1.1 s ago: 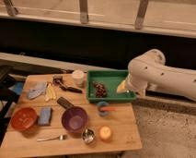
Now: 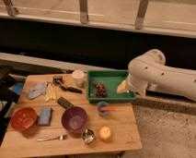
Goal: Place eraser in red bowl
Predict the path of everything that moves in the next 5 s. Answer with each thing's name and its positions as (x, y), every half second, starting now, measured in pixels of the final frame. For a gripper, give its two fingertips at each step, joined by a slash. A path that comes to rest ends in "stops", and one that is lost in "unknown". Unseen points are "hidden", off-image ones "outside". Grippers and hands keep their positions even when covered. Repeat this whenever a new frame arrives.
robot's right gripper: (122, 91)/(145, 94) (122, 91)/(145, 94) (122, 91)/(145, 94) (114, 92)/(138, 92) (90, 93)/(112, 88) (89, 93)/(112, 88) (77, 94)/(97, 86) (57, 94)/(77, 83) (58, 93)/(77, 83) (52, 93)/(70, 84) (49, 100)/(66, 89)

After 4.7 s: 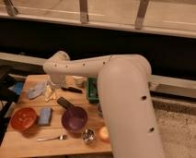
black eraser: (65, 104) (65, 104) (65, 104) (65, 104) (66, 104) (65, 104) (64, 103) (57, 103) (42, 104) (38, 104) (33, 106)
robot's right gripper: (51, 95)/(68, 86) (51, 101)/(68, 92) (53, 102)/(69, 93) (54, 102)/(71, 94) (58, 104)/(74, 96) (61, 104)/(69, 100) (62, 99)/(63, 98) (56, 98)/(57, 97) (39, 98)/(40, 98) (39, 98)/(40, 98) (29, 101)/(30, 100)

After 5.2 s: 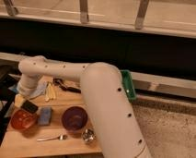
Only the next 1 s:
black eraser: (29, 106) (21, 111) (21, 116)
robot's right gripper: (23, 103)/(27, 100) (9, 112)/(21, 100) (8, 115)/(23, 102)

